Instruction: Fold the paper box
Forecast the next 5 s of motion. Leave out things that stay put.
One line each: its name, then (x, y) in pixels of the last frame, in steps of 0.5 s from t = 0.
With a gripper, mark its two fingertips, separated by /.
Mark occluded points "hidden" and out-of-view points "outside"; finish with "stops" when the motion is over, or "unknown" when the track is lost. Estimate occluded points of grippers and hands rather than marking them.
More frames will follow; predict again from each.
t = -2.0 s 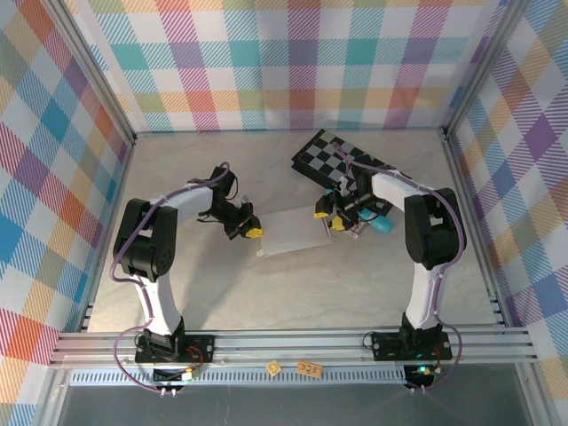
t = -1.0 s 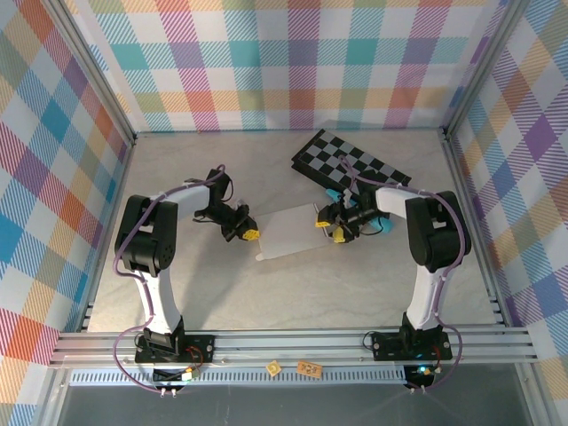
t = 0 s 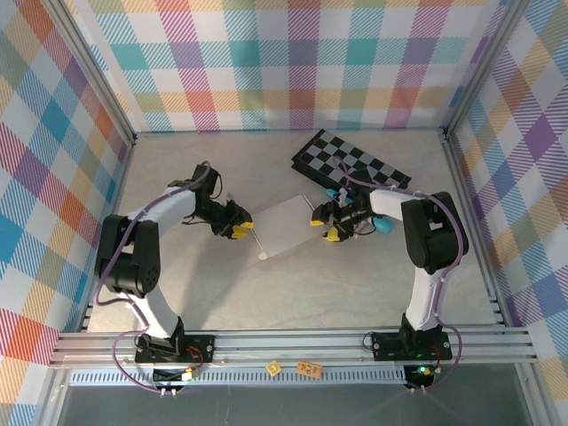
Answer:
white paper box: (286, 226) (286, 226) (287, 227) (286, 225) (284, 217) (285, 215) (291, 212) (293, 218) (294, 224) (294, 235) (293, 247)
robot's left gripper: (246, 233)/(252, 227) (257, 241)/(262, 235) (259, 243)/(263, 239) (260, 239)/(260, 239) (262, 231)/(262, 231) (262, 230)/(263, 229) (254, 189)/(262, 185) (270, 227)/(279, 243) (282, 228)/(290, 253) (287, 234)/(292, 249) (281, 236)/(283, 243)
robot's right gripper: (311, 224)/(323, 235) (312, 224)/(324, 235) (312, 224)/(324, 235) (313, 222)/(325, 234) (306, 208)/(315, 221) (303, 210)/(307, 217) (312, 200)/(316, 208) (322, 222)/(326, 231) (320, 222)/(324, 231) (318, 221)/(323, 232) (313, 191)/(329, 208)

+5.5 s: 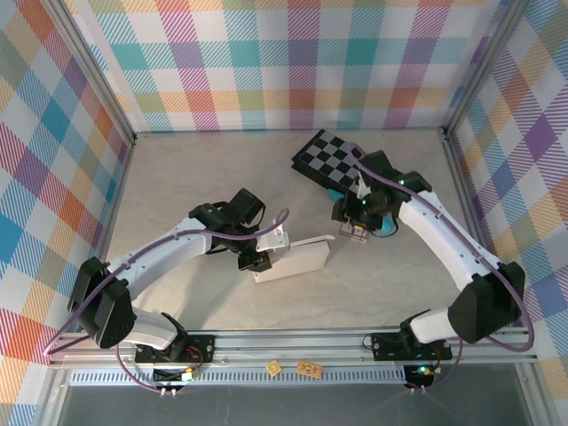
robot's right gripper: (335, 219)/(350, 224) (325, 240)/(341, 247) (323, 240)/(331, 245) (336, 213)/(346, 214) (331, 225)/(339, 220) (326, 238)/(334, 229) (326, 238)/(333, 231) (326, 237)/(330, 233) (327, 234)/(331, 230) stops

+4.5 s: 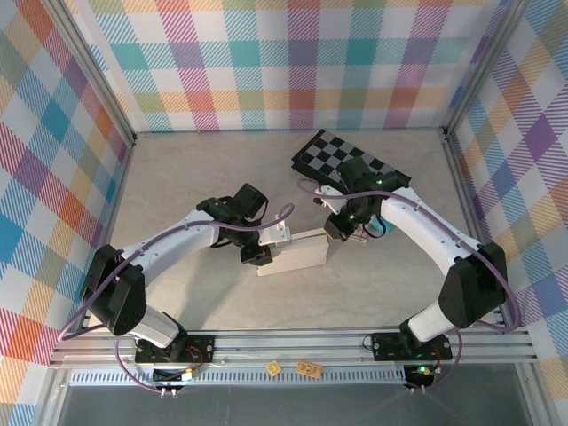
robot's left gripper: (268, 250)/(269, 259) (269, 248)/(271, 256) (271, 247)/(273, 255) (271, 247)/(273, 254) (269, 240)/(275, 251) (266, 232)/(277, 243) (249, 222)/(259, 227) (237, 242)/(245, 244) stops

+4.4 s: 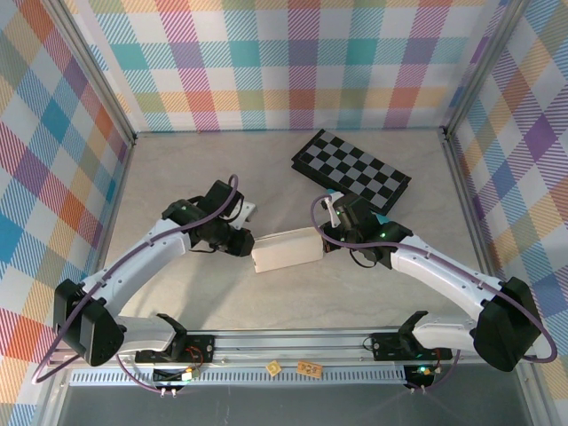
robot's left gripper: (244, 247)/(249, 248) (240, 243)/(246, 246) (247, 245)/(247, 245) (249, 245)/(249, 245) (252, 245)/(252, 245) (254, 246)/(254, 246) (255, 246)/(255, 246) (256, 249)/(256, 249) stops
robot's right gripper: (323, 231)/(323, 231) (323, 230)/(323, 230) (323, 230)/(323, 230) (323, 230)/(324, 230) (325, 229)/(325, 228) (325, 228)/(326, 228) (326, 228)/(326, 228) (326, 228)/(326, 228) (326, 229)/(327, 229) (326, 237)/(336, 234) (323, 225)/(344, 235)

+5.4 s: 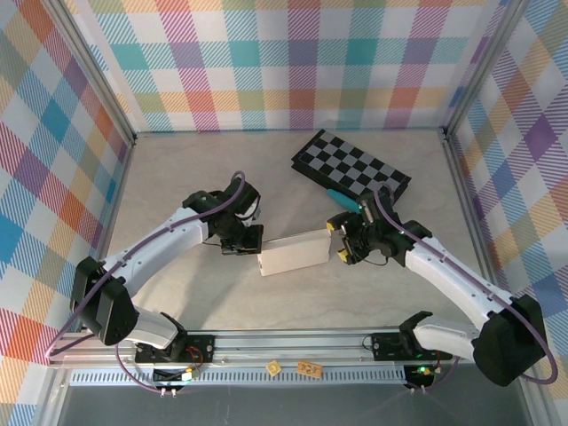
robot's right gripper: (329, 228)/(338, 250) (327, 233)/(331, 246) (327, 227)/(333, 245) (331, 228)/(334, 243) (331, 230)/(333, 239) (334, 228)/(340, 243) (335, 229)/(340, 229) (333, 232)/(337, 231) (331, 232)/(336, 231) (328, 232)/(333, 230) (330, 229)/(331, 228)

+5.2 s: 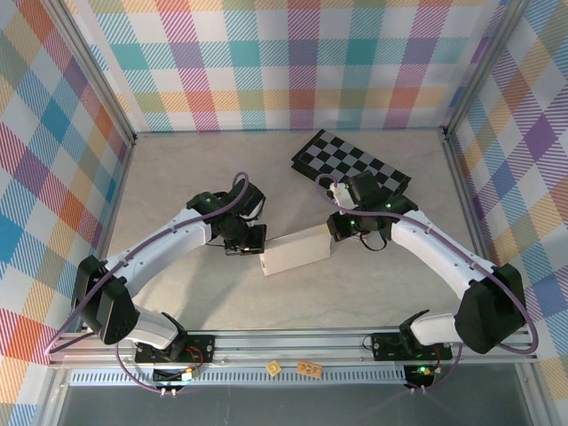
robot's left gripper: (259, 252)/(260, 252) (259, 251)/(259, 251) (259, 251)/(260, 251) (259, 250)/(259, 250) (259, 250)/(259, 250) (260, 250)/(260, 250) (260, 250)/(260, 250) (259, 250)/(261, 250) (257, 246)/(267, 244) (252, 252)/(264, 241) (258, 247)/(264, 238)
robot's right gripper: (330, 228)/(330, 227) (329, 227)/(330, 227) (330, 230)/(331, 229) (323, 222)/(339, 232) (331, 218)/(335, 238) (329, 223)/(331, 235) stops

